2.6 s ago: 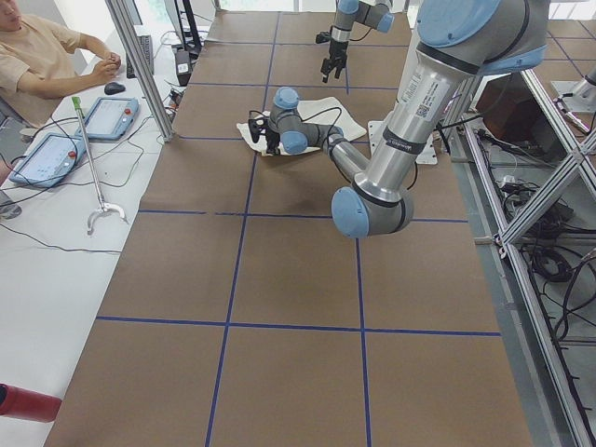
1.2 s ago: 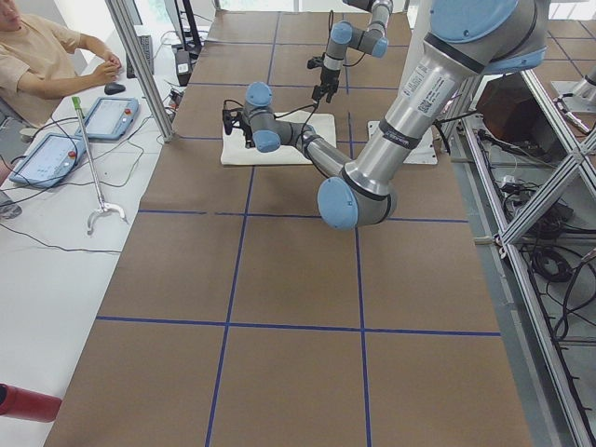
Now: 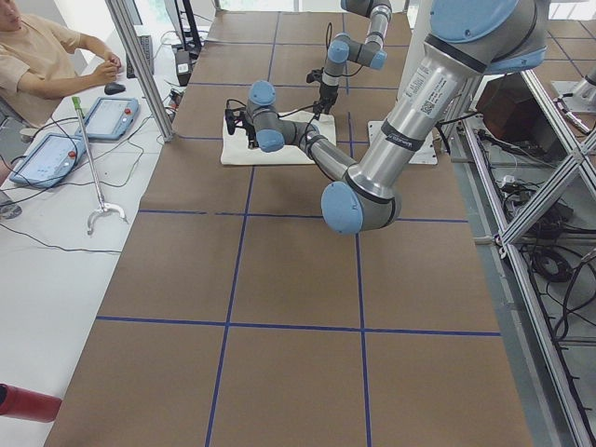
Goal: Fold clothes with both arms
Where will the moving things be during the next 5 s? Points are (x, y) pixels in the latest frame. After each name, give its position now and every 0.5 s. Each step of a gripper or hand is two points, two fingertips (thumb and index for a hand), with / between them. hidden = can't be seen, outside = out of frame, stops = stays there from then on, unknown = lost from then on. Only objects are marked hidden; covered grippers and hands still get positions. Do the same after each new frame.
cream cloth garment: (277, 139) (277, 139) (277, 139) (278, 138) (280, 138) (281, 137) (281, 137) (281, 137) (285, 137) (290, 138) (291, 139)
robot's left gripper: (250, 147)/(249, 136) (250, 147)/(249, 136) (250, 148)/(248, 136) (267, 145)/(264, 133) (311, 154)/(305, 142) (331, 162)/(325, 152) (342, 164)/(335, 154) (341, 161)/(339, 158) (342, 147)/(342, 146) (359, 125)/(358, 125) (331, 122)/(331, 122)
robot's right gripper: (317, 120)/(327, 113) (319, 119)/(324, 116) (321, 117)/(322, 117) (324, 113)/(325, 113) (327, 112)/(328, 111) (327, 112)/(328, 111) (327, 112)/(328, 111) (327, 112)/(328, 111) (329, 112)/(330, 112) (340, 106)/(341, 106) (318, 96)/(319, 96)

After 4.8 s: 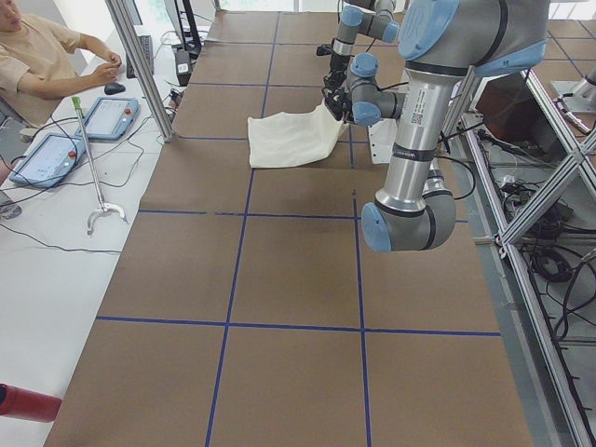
cream cloth garment: (294, 139) (284, 140) (279, 141) (275, 142) (274, 142) (273, 142) (271, 142) (269, 142) stops
robot's left gripper: (344, 122)/(344, 122) (313, 125)/(312, 125) (290, 131)/(290, 131) (285, 132)/(285, 131) (285, 129)/(285, 129) (278, 130)/(278, 129) (262, 143)/(261, 143) (240, 159)/(240, 155) (241, 146)/(240, 139) (251, 143)/(250, 136) (255, 144)/(254, 137)
robot's right gripper: (329, 98)/(330, 98) (298, 96)/(299, 96) (276, 100)/(277, 100) (272, 101)/(273, 101) (272, 102)/(273, 102) (267, 102)/(268, 102) (253, 113)/(254, 113) (239, 117)/(249, 115) (234, 112)/(248, 109) (242, 121)/(255, 117) (250, 128)/(260, 125)

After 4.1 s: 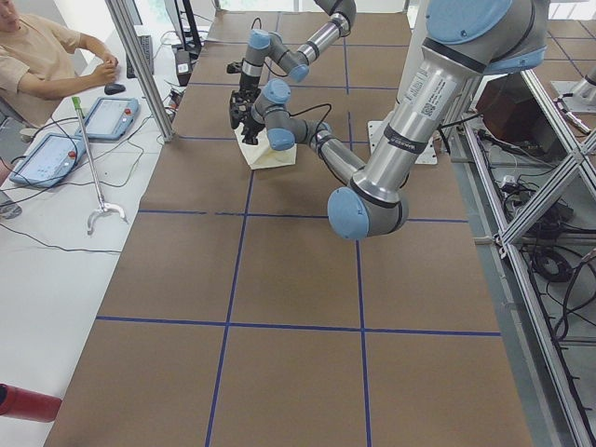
hand on the left: (109, 63)/(116, 66) (109, 63)/(115, 66) (109, 63)/(115, 65) (109, 62)/(115, 65) (109, 62)/(115, 65) (109, 62)/(115, 65) (109, 61)/(115, 64) (106, 58)/(110, 61) (76, 38)/(74, 42) (53, 26)/(50, 26) (33, 18)/(31, 10)
robot's left gripper: (244, 143)/(243, 136) (253, 143)/(252, 136) (255, 144)/(254, 137) (260, 151)/(259, 144) (276, 156)/(275, 150) (285, 151)/(285, 145) (280, 154)/(283, 145) (286, 158)/(294, 141) (290, 153)/(299, 140) (288, 153)/(297, 143) (285, 154)/(292, 145)
robot's right gripper: (235, 114)/(249, 111) (245, 124)/(258, 120) (251, 129)/(259, 126) (252, 126)/(253, 125) (252, 124)/(253, 124) stops

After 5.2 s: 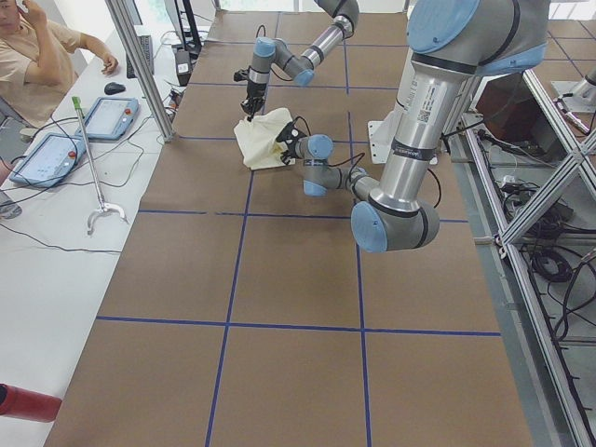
hand on the left: (23, 14)/(21, 3) (23, 13)/(20, 2) (22, 12)/(19, 2) (21, 12)/(18, 2) (21, 12)/(18, 3) (21, 12)/(17, 3) (21, 12)/(17, 4) (21, 12)/(17, 4) (21, 12)/(18, 4) (23, 13)/(19, 4) (47, 26)/(46, 21)
robot's left gripper: (283, 154)/(290, 145) (289, 147)/(290, 146) (295, 147)/(295, 146) (305, 147)/(306, 147) (306, 153)/(309, 149) (305, 150)/(309, 141) (298, 138)/(299, 138) (297, 147)/(297, 147) (297, 153)/(297, 153) (297, 158)/(297, 157) (290, 161)/(290, 161)
robot's right gripper: (250, 121)/(250, 121) (250, 121)/(250, 121) (250, 121)/(251, 120) (250, 121)/(251, 120) (250, 121)/(251, 121) (249, 120)/(252, 119) (248, 120)/(253, 118) (247, 116)/(250, 115) (247, 116)/(251, 115) (249, 111)/(252, 110) (250, 89)/(254, 88)

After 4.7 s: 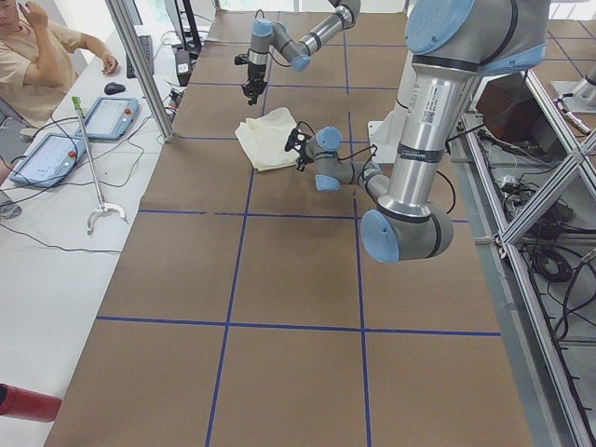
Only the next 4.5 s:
hand on the left: (23, 13)/(20, 5) (60, 34)/(61, 31) (98, 55)/(103, 57) (105, 61)/(112, 64) (105, 63)/(112, 65) (105, 64)/(112, 67) stops
hand on the right: (101, 68)/(105, 74) (104, 66)/(109, 72) (106, 65)/(112, 71) (106, 64)/(112, 71) (106, 64)/(111, 71) (104, 63)/(110, 70) (81, 38)/(80, 43) (64, 22)/(60, 26) (60, 22)/(56, 27) (57, 21)/(53, 27)
robot's left gripper: (298, 160)/(298, 160) (279, 166)/(279, 166) (242, 204)/(242, 204) (213, 255)/(219, 248) (203, 294)/(220, 266) (218, 302)/(234, 272) (232, 308)/(245, 276) (244, 309)/(253, 277) stops
robot's right gripper: (251, 105)/(254, 104) (249, 81)/(253, 79) (252, 54)/(255, 51) (271, 27)/(272, 21) (291, 19)/(293, 11) stops

